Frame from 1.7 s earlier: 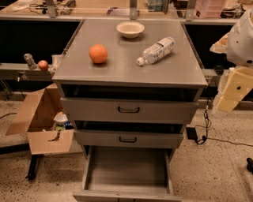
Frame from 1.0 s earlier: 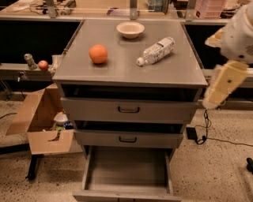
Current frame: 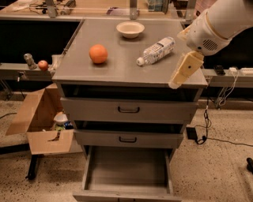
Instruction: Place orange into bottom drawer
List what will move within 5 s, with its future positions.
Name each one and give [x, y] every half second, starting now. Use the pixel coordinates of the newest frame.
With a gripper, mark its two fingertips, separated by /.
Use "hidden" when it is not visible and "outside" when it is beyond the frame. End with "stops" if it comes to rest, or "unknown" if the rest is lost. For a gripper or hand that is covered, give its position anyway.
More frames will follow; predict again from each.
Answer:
robot gripper: [173, 86]/[179, 36] [164, 77]/[173, 32] [154, 68]/[168, 29] [144, 64]/[159, 29] [139, 62]/[153, 28] [129, 61]/[143, 28] [119, 59]/[134, 28] [112, 63]/[126, 34] [107, 64]/[121, 36] [103, 65]/[117, 36] [100, 64]/[113, 37]

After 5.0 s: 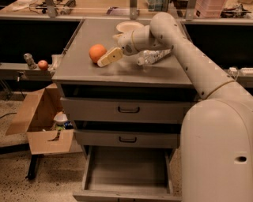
orange: [98, 54] [98, 54] [98, 54] [97, 53] [101, 52] [106, 50] [112, 49] [110, 50] [109, 66] [110, 85] [116, 103]
robot gripper: [100, 64]/[113, 37] [97, 65]/[109, 38] [94, 64]/[104, 41] [92, 62]/[98, 45] [95, 60]/[100, 45] [100, 59]/[105, 43] [106, 58]/[110, 41] [104, 60]/[109, 42] [105, 77]/[106, 56] [108, 98]/[107, 75] [113, 115]/[113, 93]

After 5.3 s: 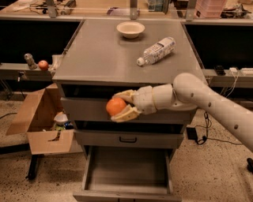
orange: [117, 107] [124, 121] [130, 136] [132, 139] [136, 145] [140, 152] [143, 157] [142, 159] [140, 162] [140, 164] [140, 166]
robot gripper: [113, 119]/[113, 97] [120, 131]/[121, 111] [126, 146]/[129, 127] [127, 148]/[130, 130] [132, 153]/[135, 136] [136, 160]/[140, 144] [138, 165]/[142, 150] [137, 167]/[141, 152] [137, 169]/[140, 154] [136, 171]/[139, 157] [136, 174]/[139, 159]

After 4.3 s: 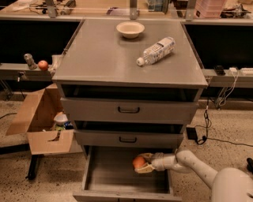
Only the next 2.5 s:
orange: [140, 163] [140, 166] [140, 168] [140, 170] stops
robot gripper: [136, 170]/[139, 156] [136, 173]/[139, 159] [136, 175]/[139, 161] [136, 178]/[140, 163] stops

